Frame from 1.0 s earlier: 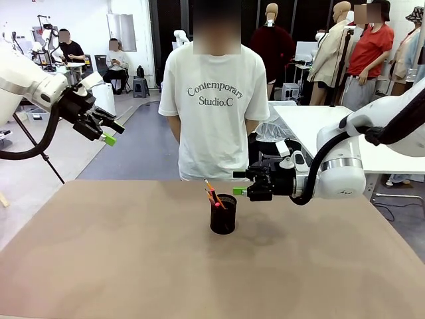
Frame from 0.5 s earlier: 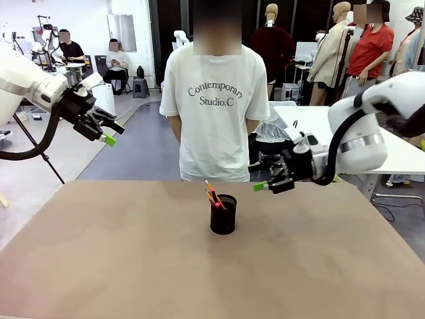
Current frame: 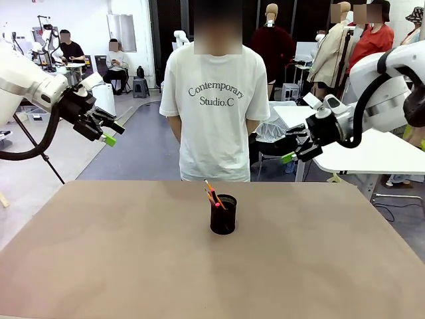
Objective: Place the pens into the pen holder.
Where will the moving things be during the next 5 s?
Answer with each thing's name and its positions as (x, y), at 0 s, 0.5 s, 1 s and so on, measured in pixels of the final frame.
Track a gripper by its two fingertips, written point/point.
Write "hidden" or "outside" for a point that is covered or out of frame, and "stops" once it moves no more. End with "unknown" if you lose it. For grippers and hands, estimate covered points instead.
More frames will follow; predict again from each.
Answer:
robot's right gripper: (276, 145)/(282, 159) (292, 136)/(300, 146) (298, 126)/(305, 136) stops

